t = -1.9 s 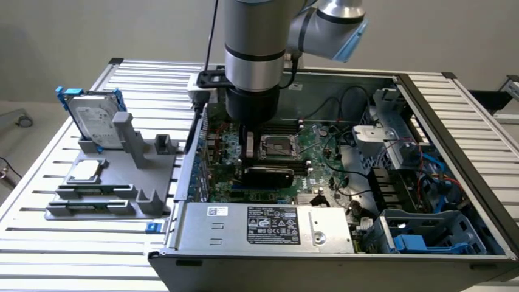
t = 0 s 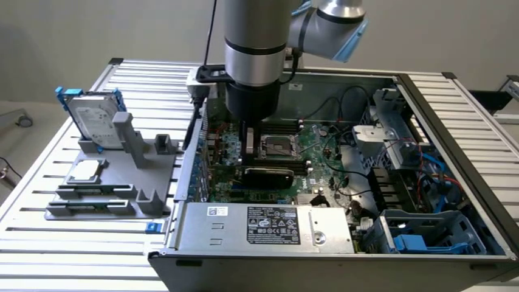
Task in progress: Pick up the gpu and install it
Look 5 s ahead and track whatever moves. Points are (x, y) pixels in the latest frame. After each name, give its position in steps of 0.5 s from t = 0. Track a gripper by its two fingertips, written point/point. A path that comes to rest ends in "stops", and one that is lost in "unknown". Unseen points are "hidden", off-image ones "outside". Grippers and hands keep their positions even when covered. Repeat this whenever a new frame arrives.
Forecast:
gripper: (248, 160)/(248, 161) (247, 159)/(247, 159) (243, 159)/(243, 159) (240, 159)/(240, 159) (236, 160)/(236, 161) (232, 161)/(232, 162) (229, 161)/(229, 161) (225, 160)/(225, 160) (221, 159)/(221, 160) (218, 158)/(218, 159) (217, 156)/(217, 157)

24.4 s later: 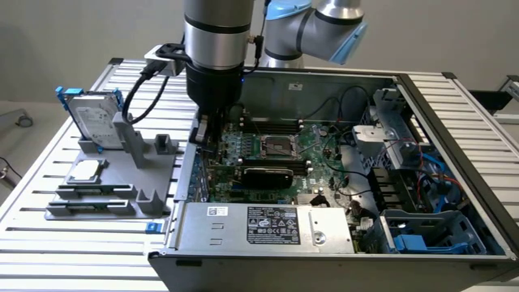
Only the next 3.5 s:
gripper: (211, 156)/(211, 156) (212, 154)/(212, 155) (216, 153)/(216, 154) (221, 153)/(221, 154) (226, 153)/(225, 154) (231, 153)/(231, 153) stops

